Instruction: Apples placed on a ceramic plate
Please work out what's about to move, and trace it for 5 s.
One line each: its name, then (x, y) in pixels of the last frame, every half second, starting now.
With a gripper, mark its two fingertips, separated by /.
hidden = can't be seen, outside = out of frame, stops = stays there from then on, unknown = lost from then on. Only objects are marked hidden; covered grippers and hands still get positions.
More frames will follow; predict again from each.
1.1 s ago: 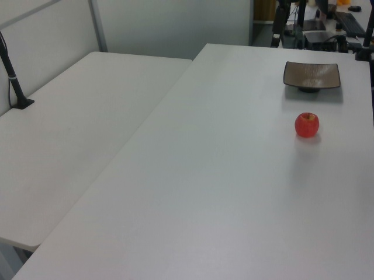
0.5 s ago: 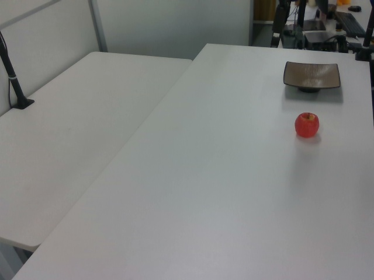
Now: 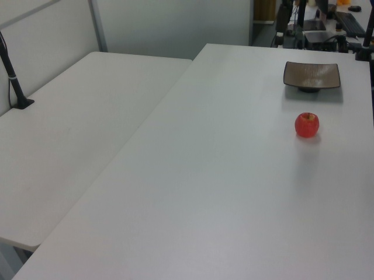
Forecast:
red apple: (307, 125) (307, 125) (307, 125) (307, 125) (306, 125) (305, 124) (305, 124) (302, 118) (297, 69) (300, 38) (303, 36)
gripper: (284, 37)/(280, 46) (304, 53)/(306, 63) (322, 80)/(330, 92) (320, 101)/(329, 115) (311, 110)/(319, 125) (306, 116)/(314, 131) (306, 122)/(312, 134) (304, 117)/(309, 129) (298, 71)/(301, 80) (302, 37)/(303, 44) (305, 35)/(309, 41)

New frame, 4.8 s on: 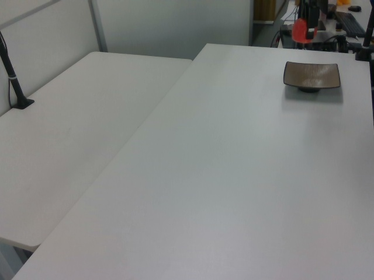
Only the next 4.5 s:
red apple: (304, 31) (300, 43) (303, 63) (305, 74) stops
gripper: (306, 34)/(310, 41) (301, 43)/(305, 50) (304, 64)/(309, 72) (304, 74)/(310, 82) (303, 73)/(311, 84) (299, 57)/(304, 69) (293, 17)/(290, 29) (301, 3)/(293, 9) (292, 18)/(283, 25) (285, 35)/(280, 45)

